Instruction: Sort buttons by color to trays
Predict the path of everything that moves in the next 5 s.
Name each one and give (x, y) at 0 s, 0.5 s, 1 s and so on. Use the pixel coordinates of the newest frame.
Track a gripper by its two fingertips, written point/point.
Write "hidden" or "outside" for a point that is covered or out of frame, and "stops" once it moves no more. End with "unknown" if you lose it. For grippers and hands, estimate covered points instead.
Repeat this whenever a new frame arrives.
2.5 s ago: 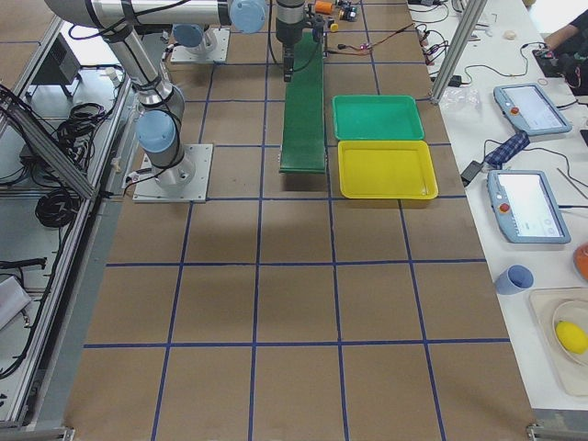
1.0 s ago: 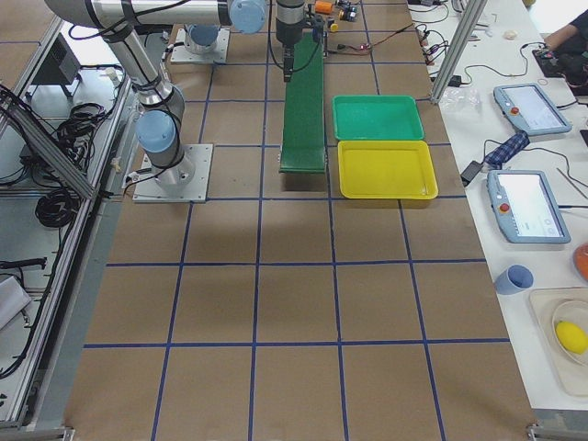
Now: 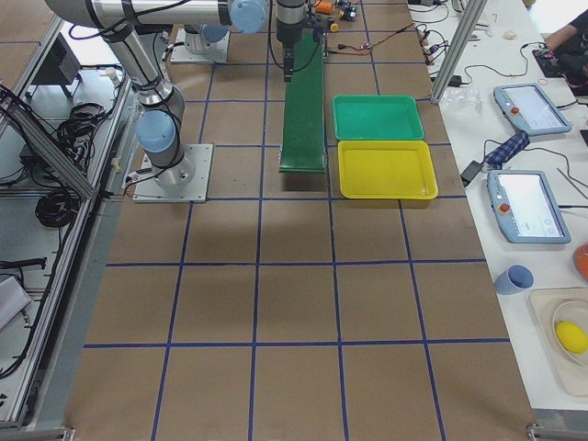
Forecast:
orange cylinder: (323, 7) (323, 7) (323, 7) (321, 11) (313, 26) (305, 40) (305, 41) (304, 43) (304, 45) (303, 48) (303, 51)
robot's left gripper: (301, 16)/(294, 21) (301, 21)/(296, 24) (306, 14)/(301, 18) (310, 24)/(301, 27) (303, 36)/(294, 38) (309, 35)/(297, 39) (322, 6)/(309, 12) (329, 7)/(318, 12) (335, 18)/(322, 21) (332, 24)/(324, 26) (326, 20)/(322, 22)

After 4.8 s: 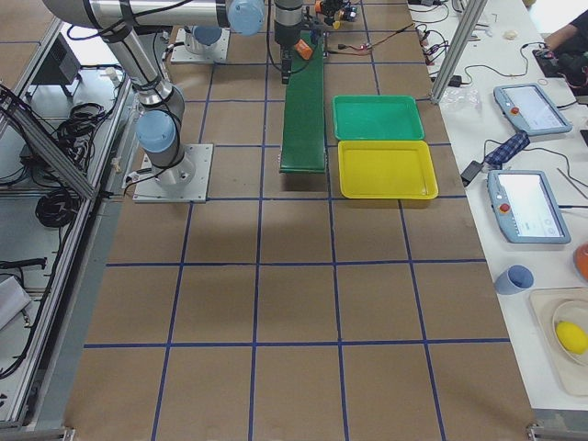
orange cylinder: (303, 50) (302, 52) (302, 55) (302, 58) (302, 60) (302, 63) (303, 66) (303, 69) (303, 72) (303, 74) (303, 78)
yellow push button: (333, 24) (324, 12) (317, 17) (313, 25) (311, 32) (309, 39) (309, 43) (309, 46) (309, 48) (309, 51) (309, 54)
robot's left gripper: (330, 22)/(325, 24) (320, 18)/(318, 21) (316, 17)/(315, 20) (309, 26)/(310, 29) (299, 34)/(300, 38) (304, 38)/(305, 41) (310, 30)/(311, 37) (317, 3)/(317, 11) outside/(323, 6) (328, 6)/(327, 14) (326, 6)/(326, 14)

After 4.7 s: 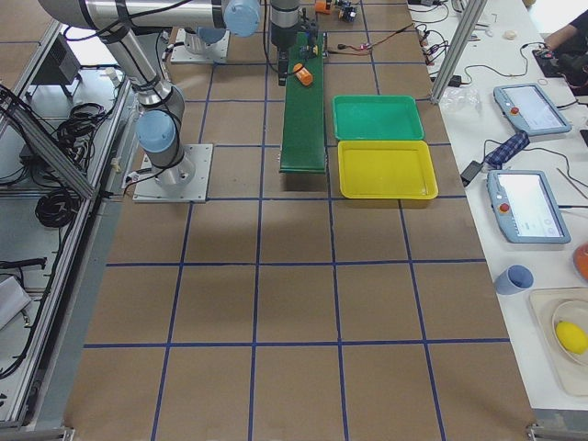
orange cylinder: (303, 75) (303, 79) (302, 83) (302, 85) (302, 88) (302, 91) (302, 94) (302, 97) (302, 100) (302, 103) (302, 106)
orange cylinder: (322, 6) (322, 6) (322, 6) (322, 6) (320, 4) (319, 2) (317, 4) (319, 12) (318, 21) (316, 30) (313, 36)
yellow push button: (309, 51) (309, 55) (309, 58) (309, 61) (309, 63) (309, 66) (309, 70) (309, 72) (308, 75) (308, 78) (308, 80)
robot's left gripper: (327, 9)/(327, 16) (326, 3)/(326, 11) (325, 2)/(324, 10) (323, 4)/(320, 11) (322, 9)/(319, 14) (318, 6)/(317, 10) (317, 6)/(314, 10) (320, 14)/(313, 17) (321, 22)/(312, 23) (321, 34)/(310, 35) (316, 42)/(305, 43)

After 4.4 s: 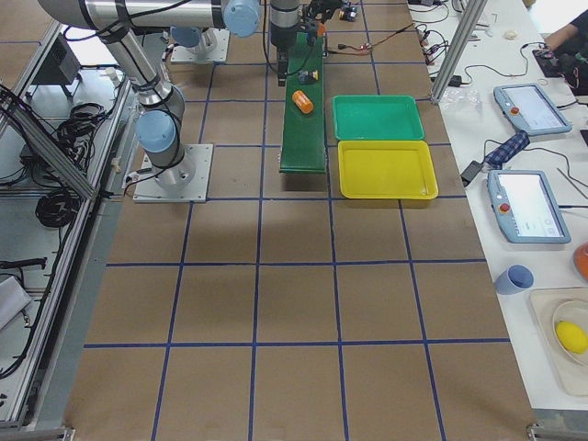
orange cylinder: (302, 102) (302, 105) (302, 109) (303, 112) (304, 114) (306, 117) (306, 120) (305, 123) (305, 127) (305, 130) (306, 134)
orange cylinder: (317, 28) (313, 35) (310, 41) (307, 46) (307, 49) (307, 52) hidden hidden (306, 62) hidden hidden
yellow push button: (308, 77) (308, 80) (308, 83) (308, 85) (308, 88) (308, 91) (307, 94) (307, 97) (307, 100) (307, 104) (307, 107)
robot's left gripper: (320, 31)/(310, 32) (317, 42)/(307, 43) (313, 42)/(302, 44) (313, 44)/(301, 47) (321, 33)/(303, 38) (323, 14)/(308, 19) outside/(318, 3) outside outside outside/(336, 1) (342, 1)/(337, 7)
robot's right gripper: (282, 69)/(282, 86) (282, 70)/(281, 87) (282, 70)/(281, 87) (281, 70)/(281, 87) (280, 70)/(280, 87) (284, 73)/(283, 90) (301, 79)/(301, 96) (312, 90)/(313, 107) (314, 86)/(315, 103) (312, 80)/(312, 96) (308, 89)/(308, 104)

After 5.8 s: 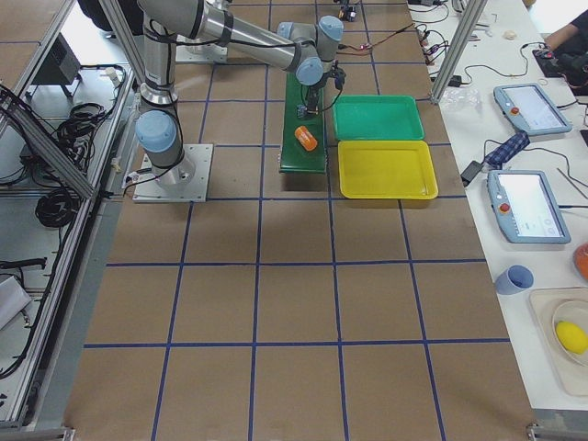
orange cylinder: (306, 139) (306, 142) (306, 145) (306, 149) (306, 153) (306, 156) (307, 168) (310, 187) (313, 206) (317, 211) (319, 211)
orange cylinder: hidden hidden hidden hidden (305, 80) (305, 81) (305, 84) (305, 87) (305, 90) stops
yellow push button: (307, 111) (310, 110) (315, 111) (334, 133) (354, 156) (363, 169) (365, 176) (367, 182) (369, 188) stops
green push button: (343, 4) (335, 3) (326, 4) (316, 17) (306, 30) (303, 39) (303, 43) (303, 46) (303, 48) (303, 51) (303, 53)
robot's left gripper: (337, 2)/(335, 4) outside (322, 10)/(316, 10) (305, 22)/(302, 24) (296, 34)/(296, 37) (301, 39)/(301, 42) (302, 37)/(303, 44) (316, 15)/(319, 24) outside/(335, 3) outside/(340, 7) outside/(350, 7)
robot's right gripper: (307, 102)/(308, 117) (309, 110)/(309, 117) (322, 110)/(322, 115) (352, 130)/(352, 136) (366, 151)/(366, 157) (369, 169)/(369, 175) (371, 172)/(371, 178) (371, 174)/(371, 181) (372, 171)/(372, 184) (372, 169)/(372, 183) (368, 161)/(369, 179)

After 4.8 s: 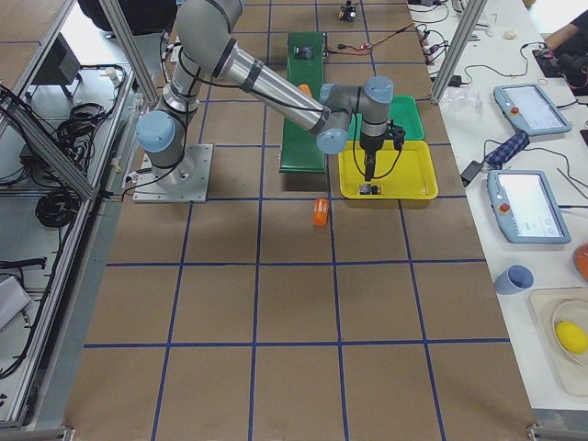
orange cylinder: (305, 95) hidden hidden hidden (305, 111) (304, 114) (304, 117) (304, 121) (304, 124) (304, 127) (304, 129)
green push button: (303, 52) (303, 55) (303, 57) (303, 60) (303, 63) (303, 66) (303, 69) (303, 72) (303, 74) stops
green push button: (348, 11) (348, 11) (348, 11) (346, 8) (342, 7) (325, 17) (312, 26) (311, 34) (310, 39) (310, 42) (310, 45)
robot's left gripper: outside/(346, 8) (347, 3)/(350, 11) (346, 6)/(349, 14) (346, 11)/(348, 15) (343, 7)/(344, 10) (327, 9)/(327, 12) (311, 30)/(311, 33) (311, 37)/(311, 40) (322, 18)/(325, 25) (343, 5)/(347, 13) (349, 10)/(352, 18)
robot's right gripper: (368, 163)/(368, 181) (367, 160)/(367, 178) (365, 154)/(365, 172) (368, 148)/(368, 166) stops

